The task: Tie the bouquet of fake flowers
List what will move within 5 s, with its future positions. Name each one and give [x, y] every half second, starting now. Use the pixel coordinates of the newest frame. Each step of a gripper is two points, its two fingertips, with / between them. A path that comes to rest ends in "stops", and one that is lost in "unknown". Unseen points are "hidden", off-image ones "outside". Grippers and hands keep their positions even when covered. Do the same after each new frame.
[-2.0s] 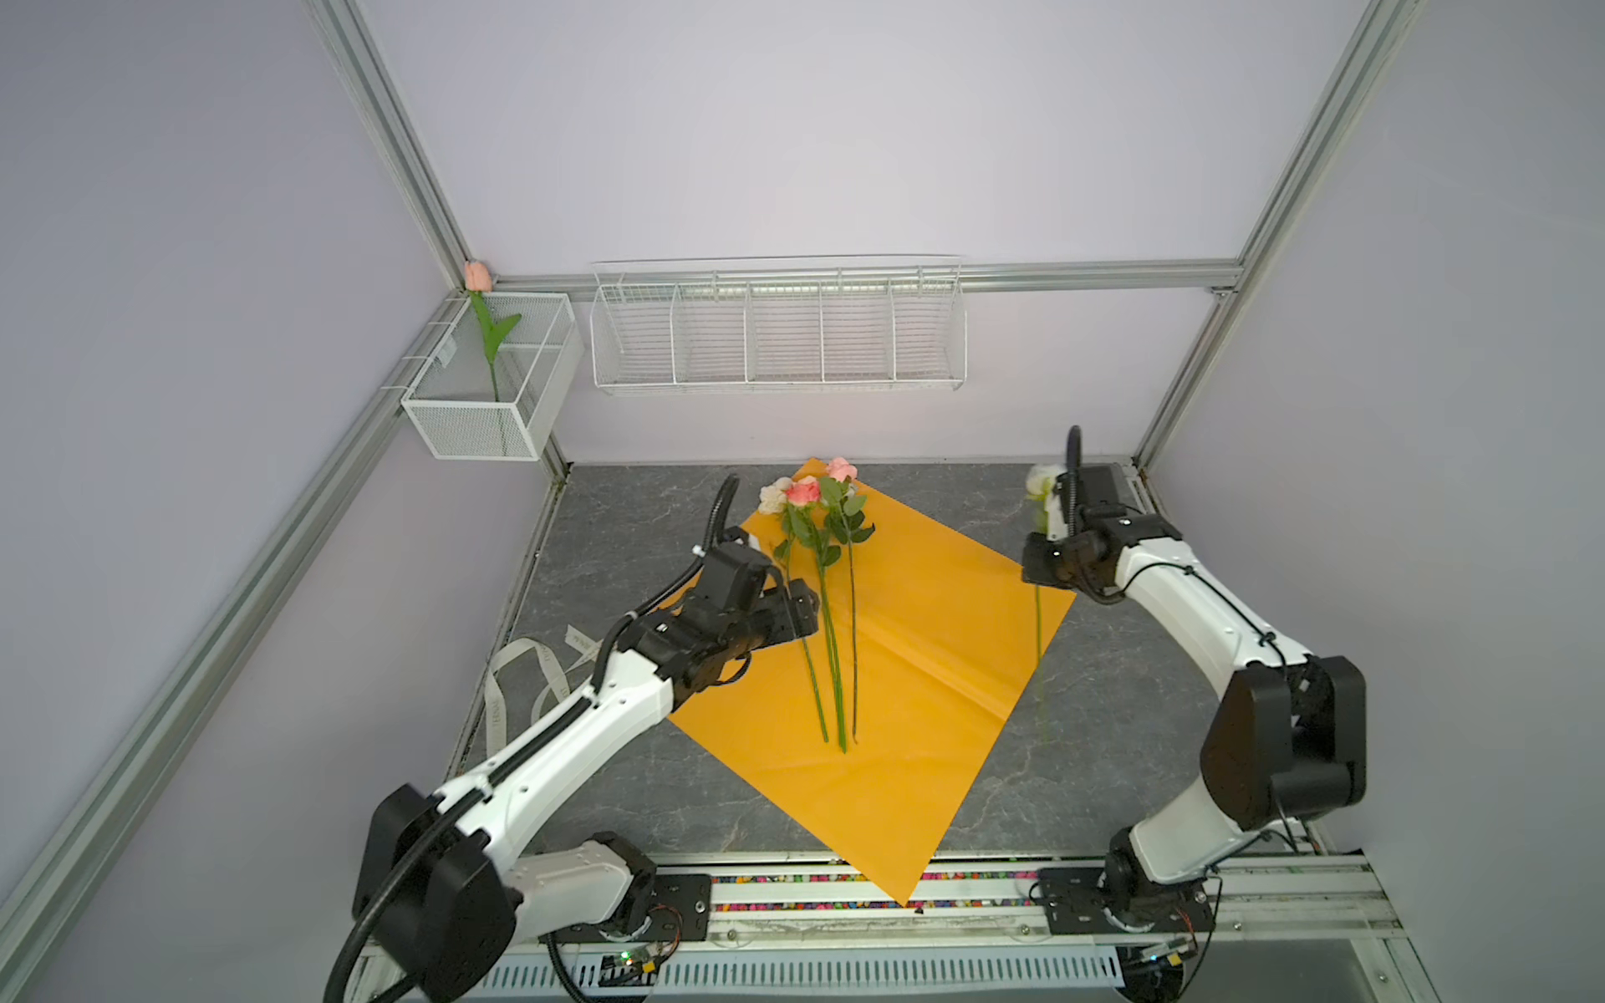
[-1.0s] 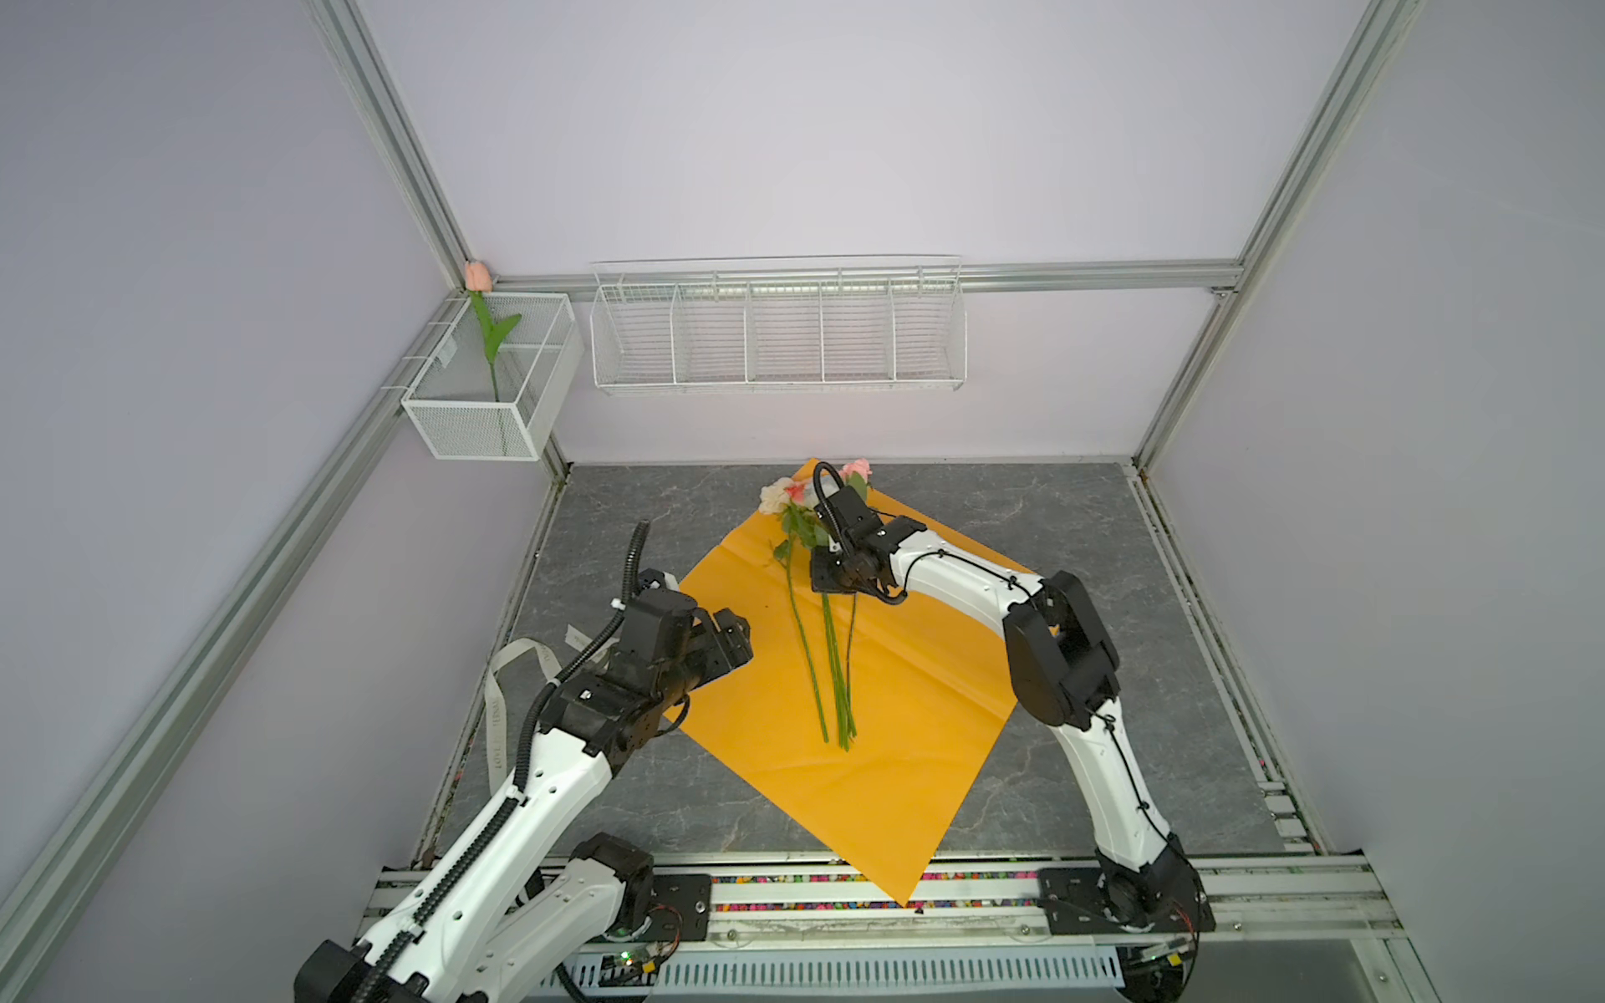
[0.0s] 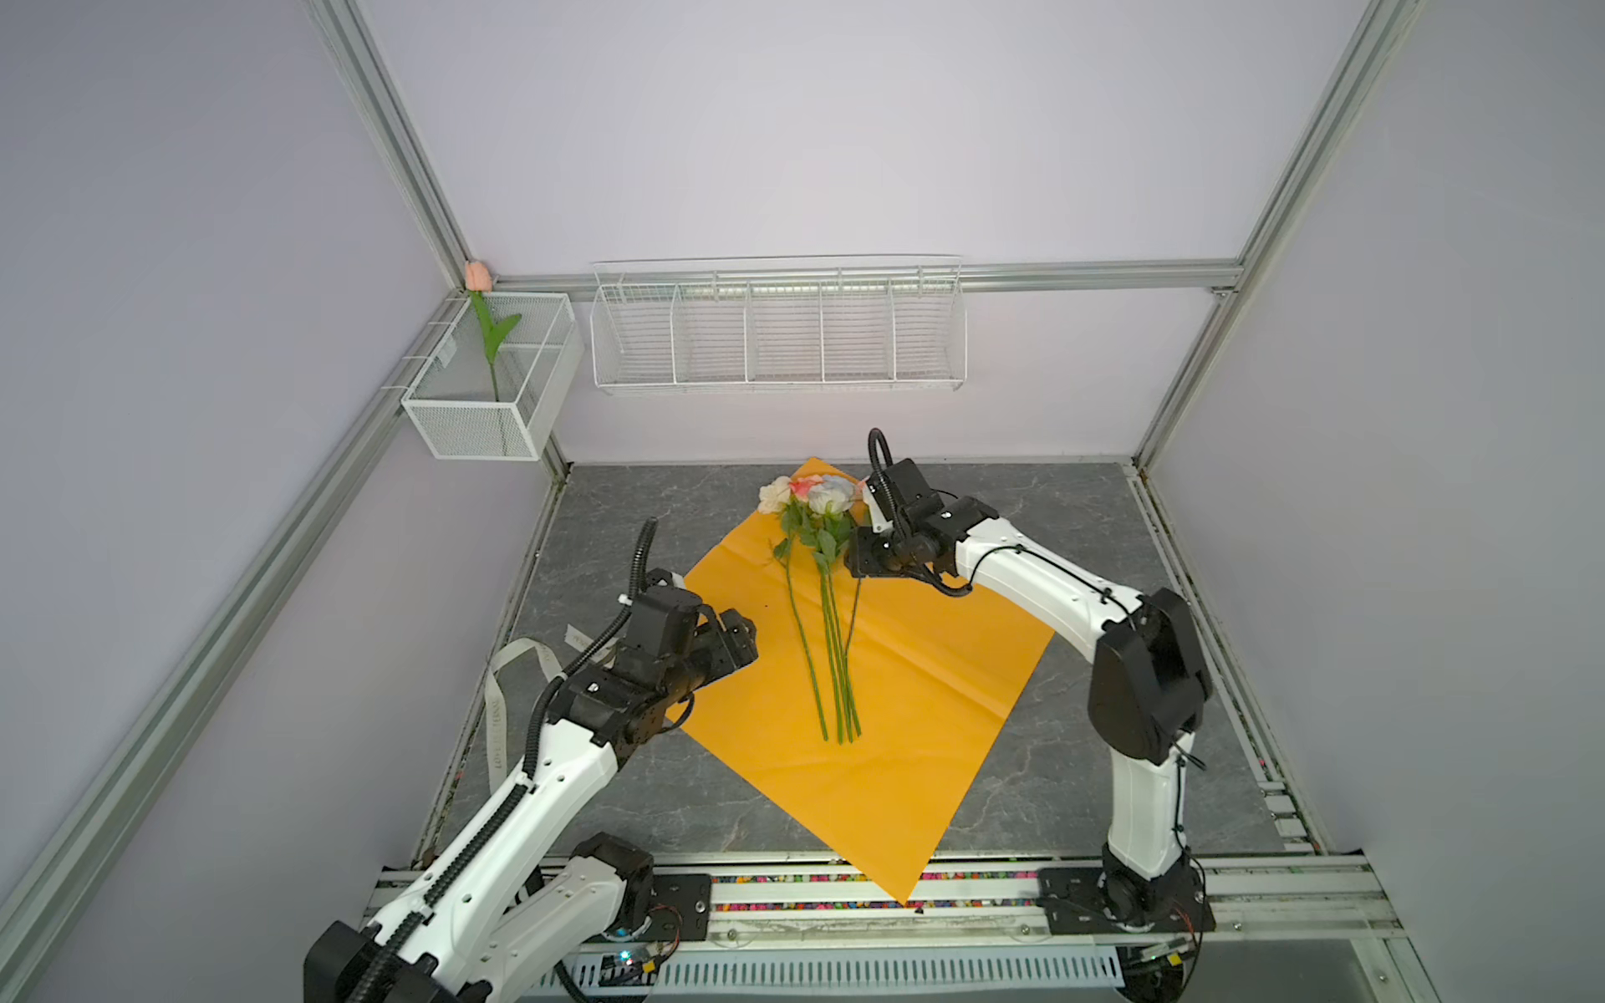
robot's left gripper: [698, 653]/[750, 627] [698, 654]/[750, 627] [698, 657]/[750, 631] [699, 658]/[751, 632] [699, 658]/[751, 632] [706, 648]/[758, 623] [709, 645]/[760, 619] [709, 645]/[760, 619] [707, 644]/[759, 619] [711, 658]/[760, 634] [753, 679]/[790, 653]
robot's right gripper: [847, 560]/[874, 560] [830, 599]/[853, 598] [829, 602]/[836, 602] [829, 588]/[841, 587] [821, 582]/[833, 582] [830, 583]/[833, 583] [829, 565]/[833, 564] [823, 571]/[841, 570] [887, 560]/[921, 561] [886, 693]/[913, 677] [924, 721]/[946, 689]

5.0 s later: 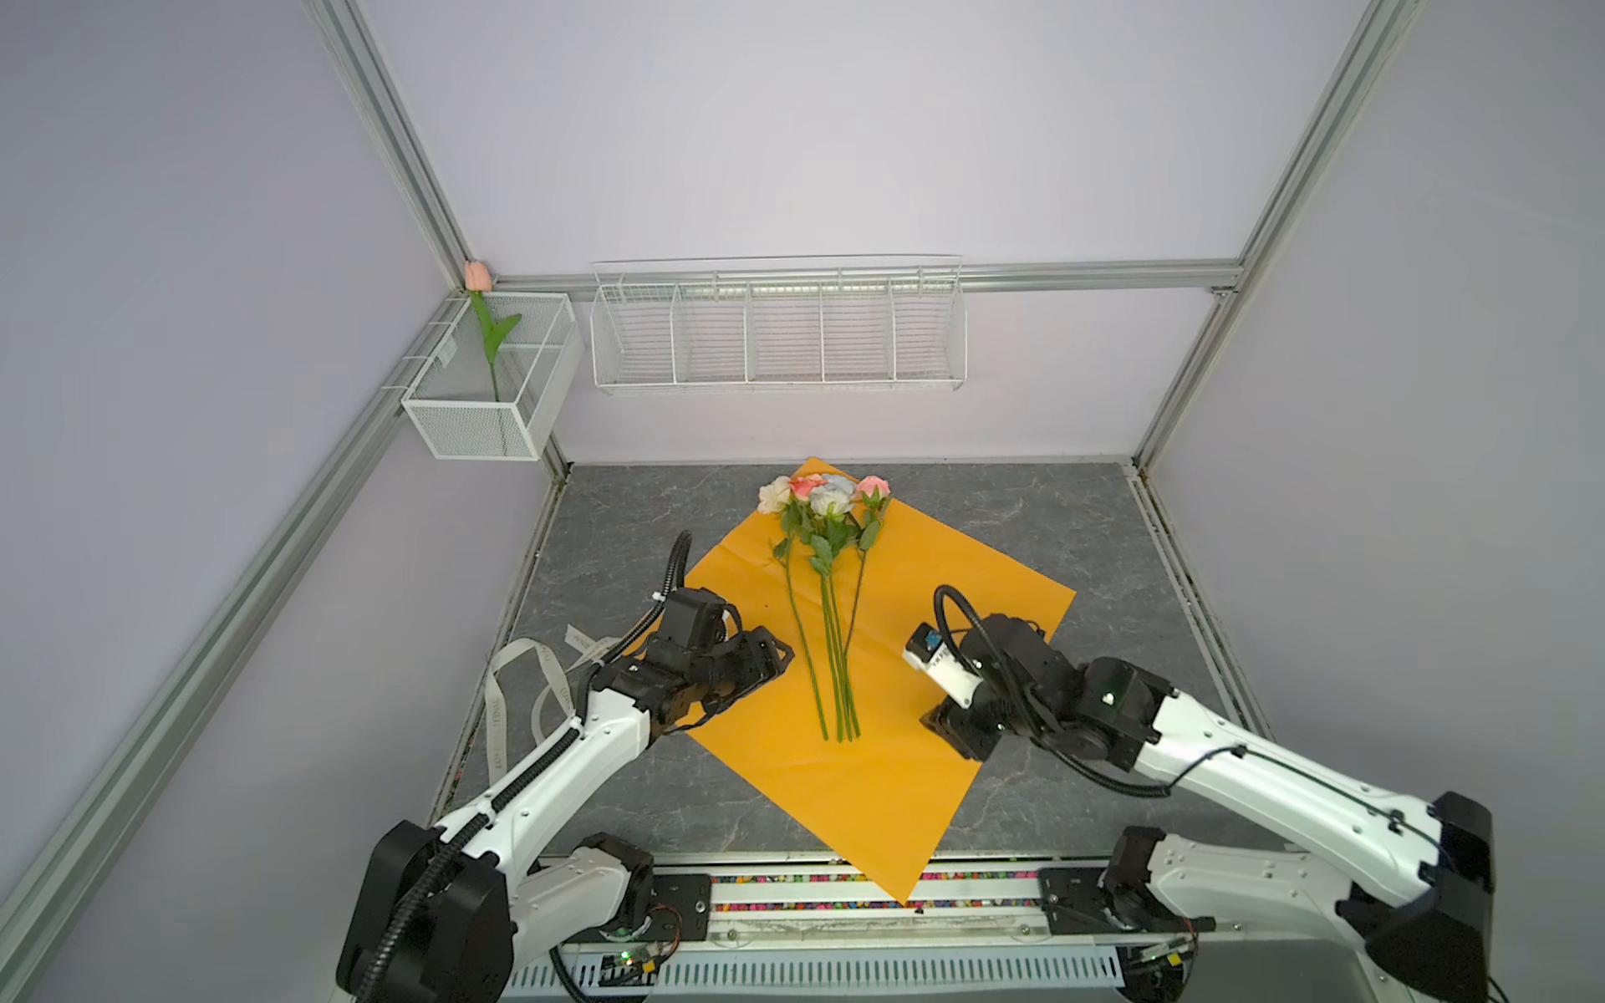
orange wrapping paper: [848, 662] [848, 662] [847, 662] [844, 657] [840, 644] [837, 633] stops
robot's left gripper: [753, 679]/[790, 653] [749, 673]/[786, 647] [744, 677]/[783, 652] [739, 682]/[780, 658] [740, 675]/[782, 655] [766, 677]/[805, 662] [739, 704]/[771, 694] [745, 698]/[780, 695] stops
robot's right gripper: [924, 721]/[946, 689] [928, 839]/[917, 795] [920, 836]/[908, 800] [904, 811]/[902, 802] [878, 742]/[877, 736] [867, 711]/[866, 707] [861, 704]/[861, 699] stops

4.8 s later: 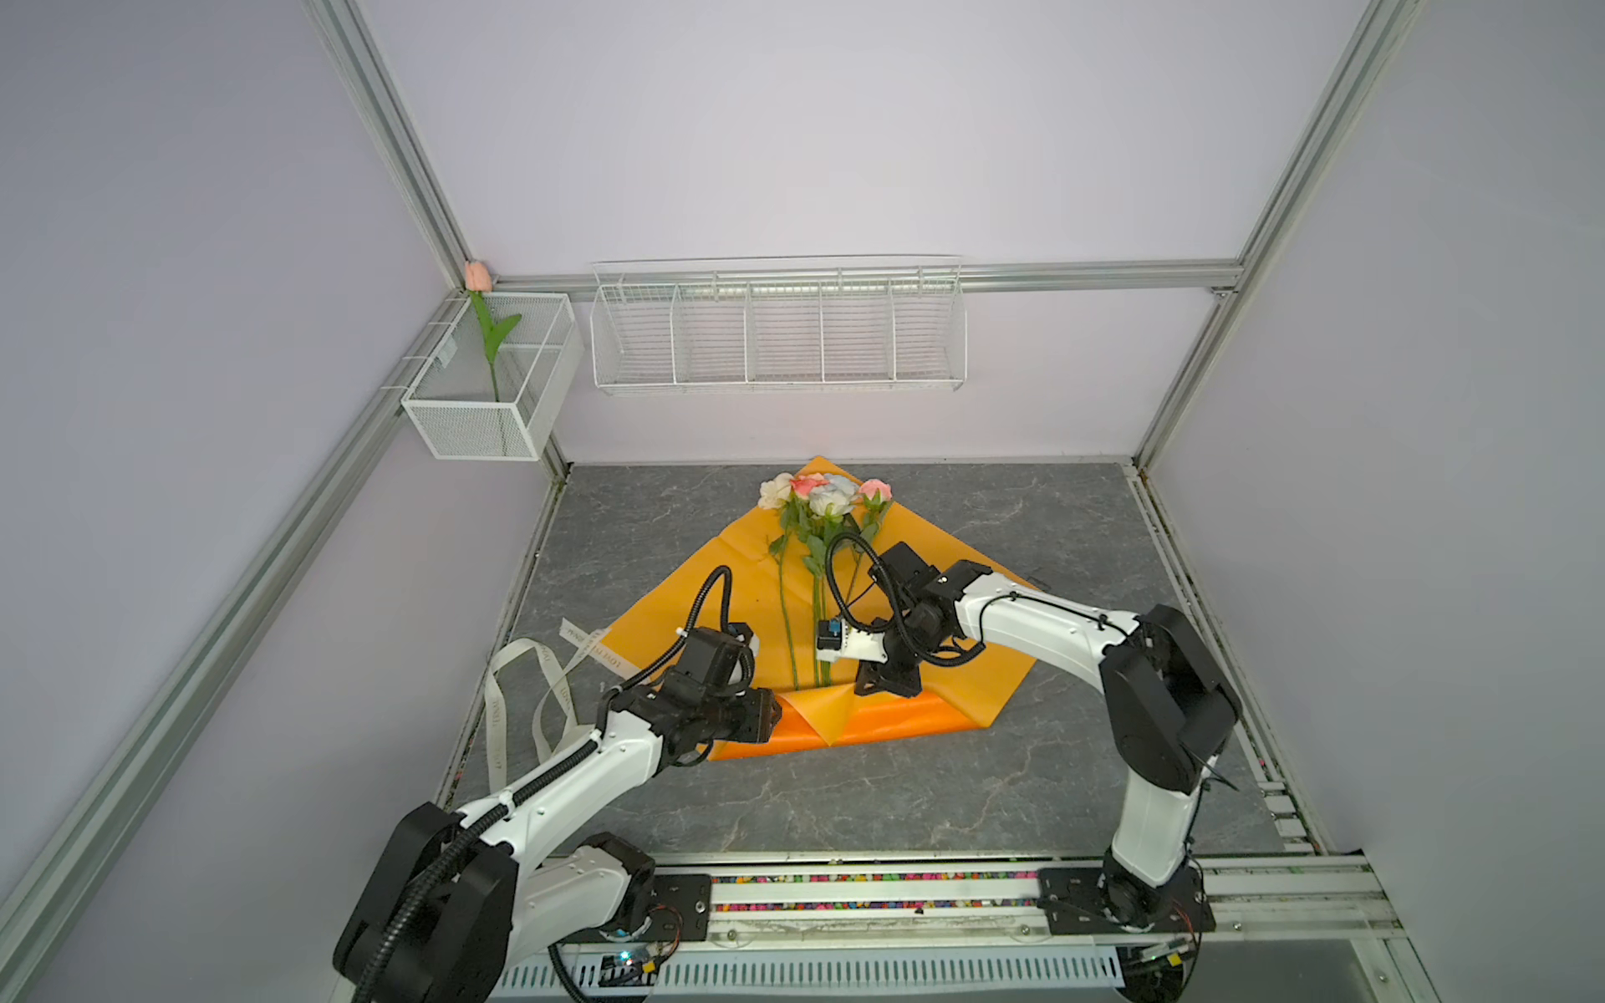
robot's left gripper: [749, 710]/[779, 713] [762, 694]/[796, 702] [776, 686]/[779, 687] [781, 688]/[793, 691] [789, 688]/[818, 698] [790, 678]/[819, 687] [810, 687]/[812, 688] [797, 678]/[799, 679] stops
robot's right gripper: [859, 693]/[859, 688] [858, 693]/[858, 688] [855, 693]/[854, 679] [849, 687]/[850, 676] [849, 689]/[850, 679] [849, 689]/[850, 677] [854, 676]/[856, 664] [894, 615]/[907, 607] [850, 677]/[861, 675] [835, 690]/[845, 690] [834, 700]/[844, 700]

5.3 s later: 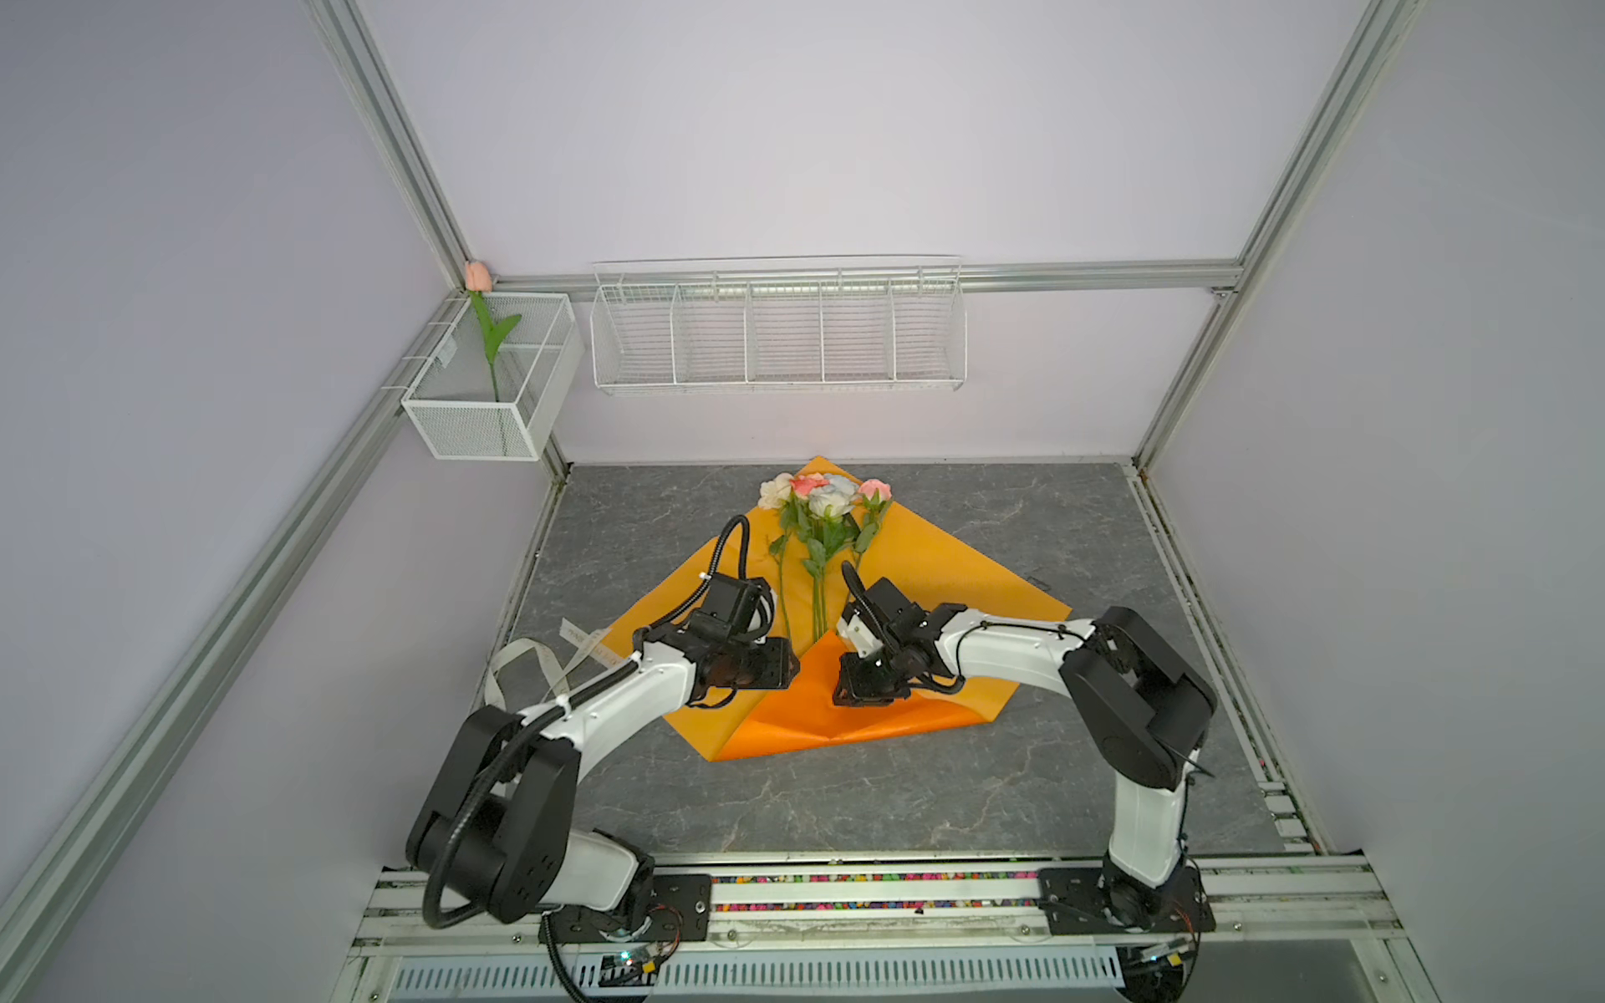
robot's left gripper: [772, 668]/[798, 667] [811, 734]/[812, 733] [792, 751]/[800, 747] [778, 755]/[789, 749] [731, 768]/[745, 760] [734, 730]/[747, 723] [806, 713]/[818, 708] stops
robot's right gripper: [834, 701]/[844, 701] [835, 702]/[845, 701] [835, 702]/[846, 702] [836, 703]/[846, 702] [836, 703]/[846, 702] [836, 703]/[846, 702] [835, 702]/[846, 701] [842, 694]/[856, 692] [850, 756]/[857, 754] [846, 734]/[851, 733] [864, 748]/[869, 747]

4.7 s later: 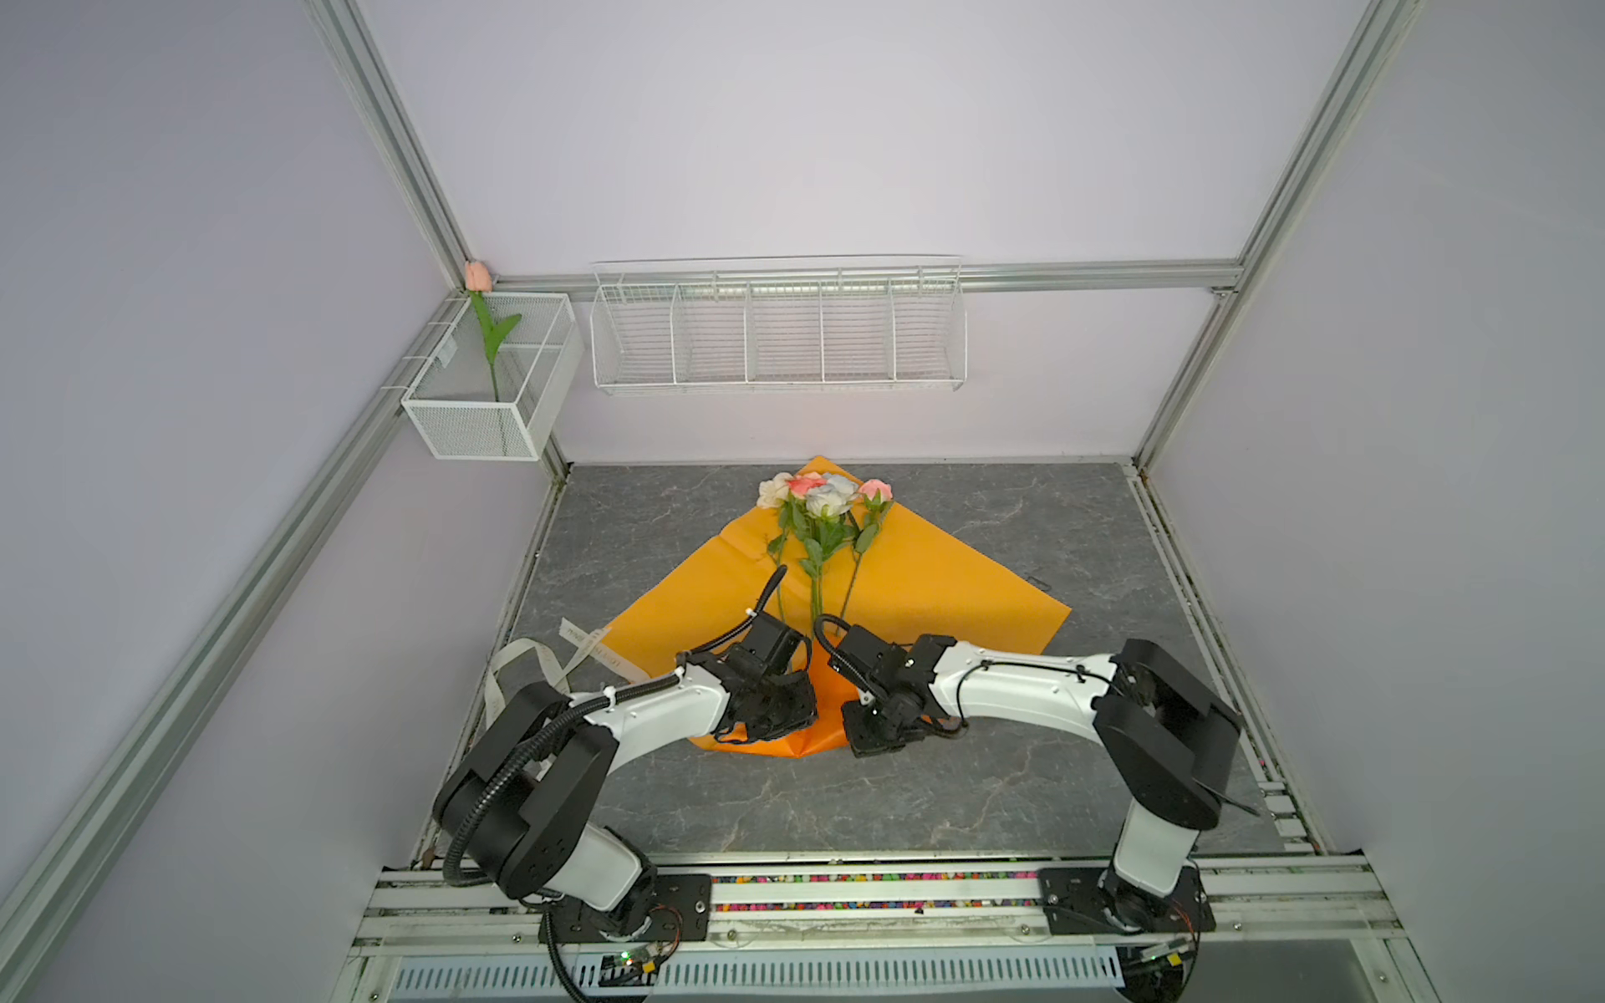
robot's left gripper: [805, 720]/[815, 715] [805, 719]/[815, 715] [805, 719]/[815, 715] [804, 719]/[815, 715] [804, 719]/[814, 715] [804, 719]/[814, 715] [804, 719]/[814, 715] [804, 719]/[815, 715] [801, 721]/[814, 716] [774, 716]/[788, 710] [736, 698]/[751, 689]
robot's right gripper: [861, 746]/[866, 745] [859, 749]/[865, 748] [867, 738]/[872, 738] [874, 740]/[880, 739] [895, 738]/[901, 738] [915, 741]/[921, 741] [947, 737]/[954, 738] [979, 733]/[985, 734] [867, 668]/[879, 667] [796, 678]/[806, 678] [808, 689]/[816, 688]

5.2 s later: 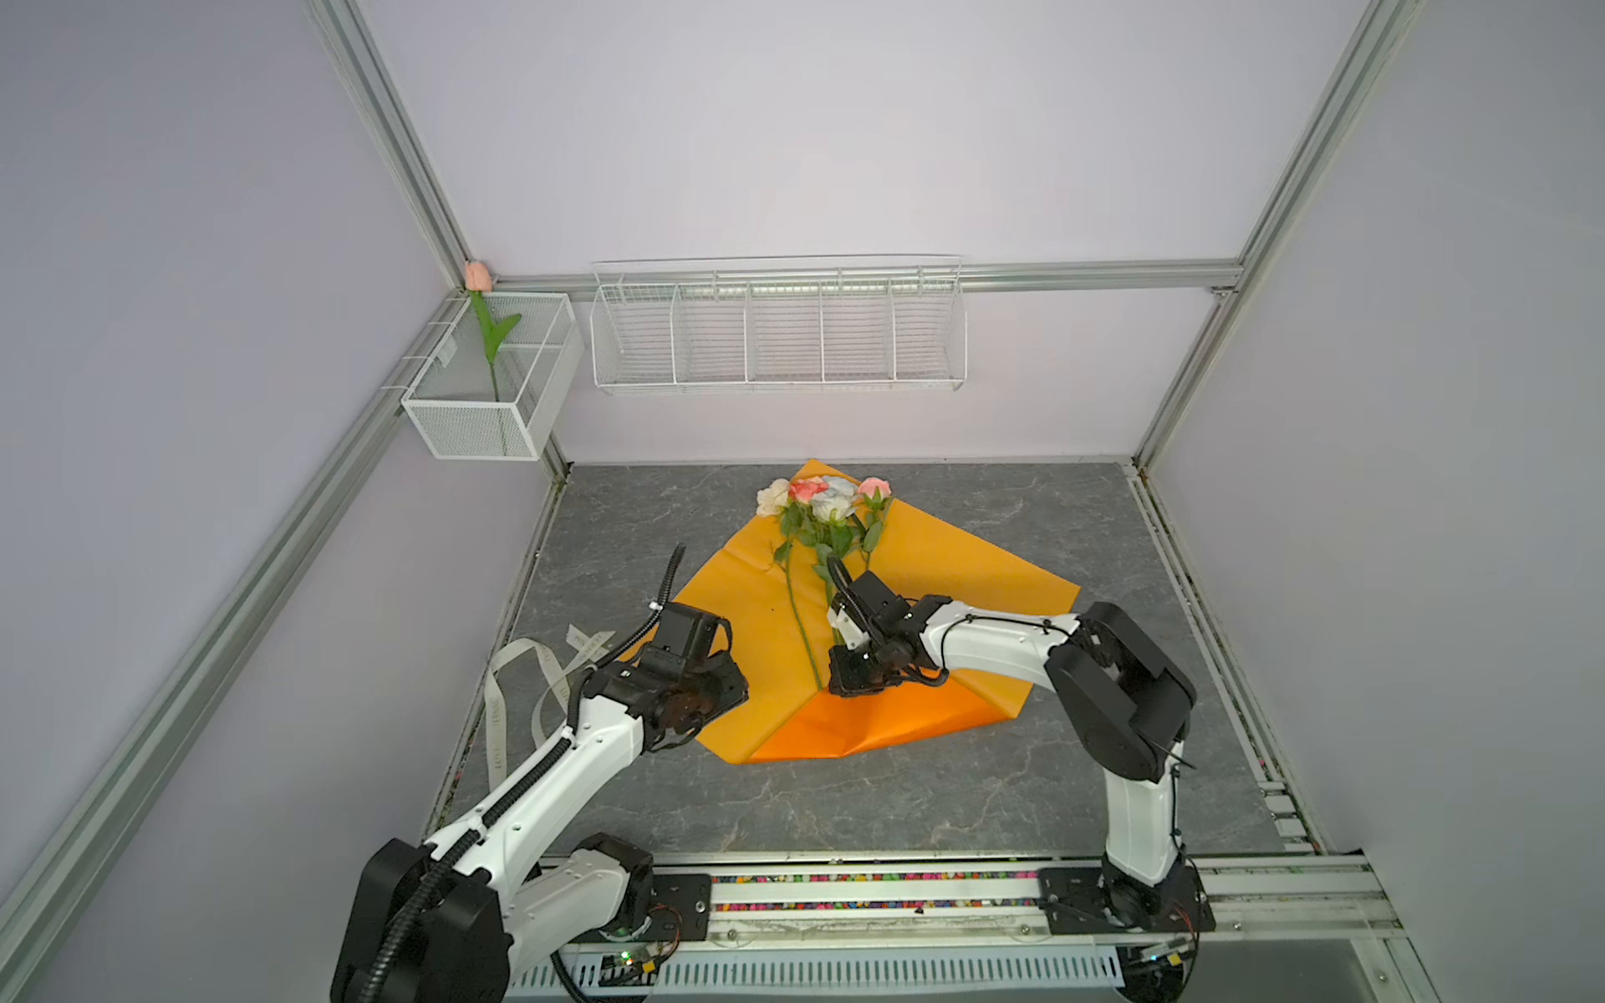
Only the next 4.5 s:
robot's left gripper: [723, 698]/[745, 684] [676, 746]/[705, 714] [676, 741]/[703, 710] [717, 688]/[736, 664] [727, 668]/[737, 650] [724, 673]/[725, 672] [721, 687]/[722, 685] [719, 694]/[720, 692] stops
robot's right gripper: [832, 689]/[840, 688] [836, 688]/[844, 687] [838, 689]/[846, 688] [838, 689]/[846, 688] [837, 689]/[845, 688] [830, 685]/[842, 683] [837, 735]/[848, 731] [874, 762]/[883, 759] [870, 786]/[881, 781] [877, 741]/[888, 737]

